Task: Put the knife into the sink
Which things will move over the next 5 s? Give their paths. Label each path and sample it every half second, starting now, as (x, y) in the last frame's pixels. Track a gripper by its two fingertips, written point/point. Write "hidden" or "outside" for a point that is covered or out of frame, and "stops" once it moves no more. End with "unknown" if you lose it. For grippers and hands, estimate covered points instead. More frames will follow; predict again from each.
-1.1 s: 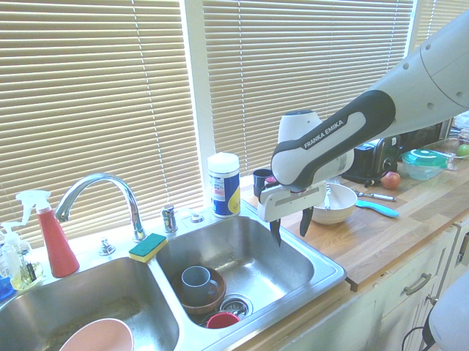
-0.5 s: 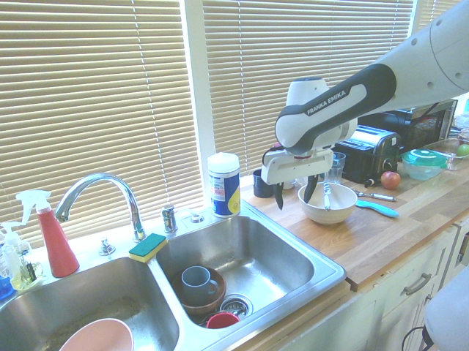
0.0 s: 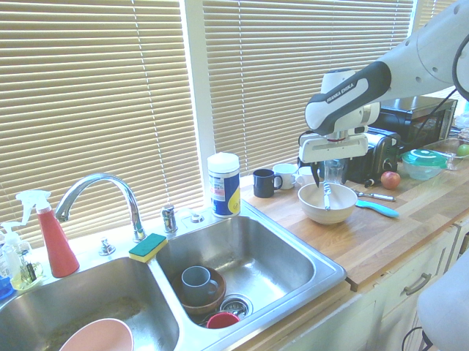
knife with blue-and-white patterned handle: (327, 196) (327, 196) (328, 196) (329, 195) (330, 195) (322, 191) (292, 179) (262, 230) (251, 282) (245, 295) (242, 299)
robot gripper: (318, 187)/(344, 184) (324, 200)/(350, 196) (326, 202)/(345, 199) (327, 204)/(340, 202) (328, 206)/(336, 204) (321, 202)/(328, 200) (291, 190)/(298, 188) (261, 241)/(268, 237) (249, 293)/(257, 289) (245, 306)/(252, 303) (241, 310)/(249, 306)

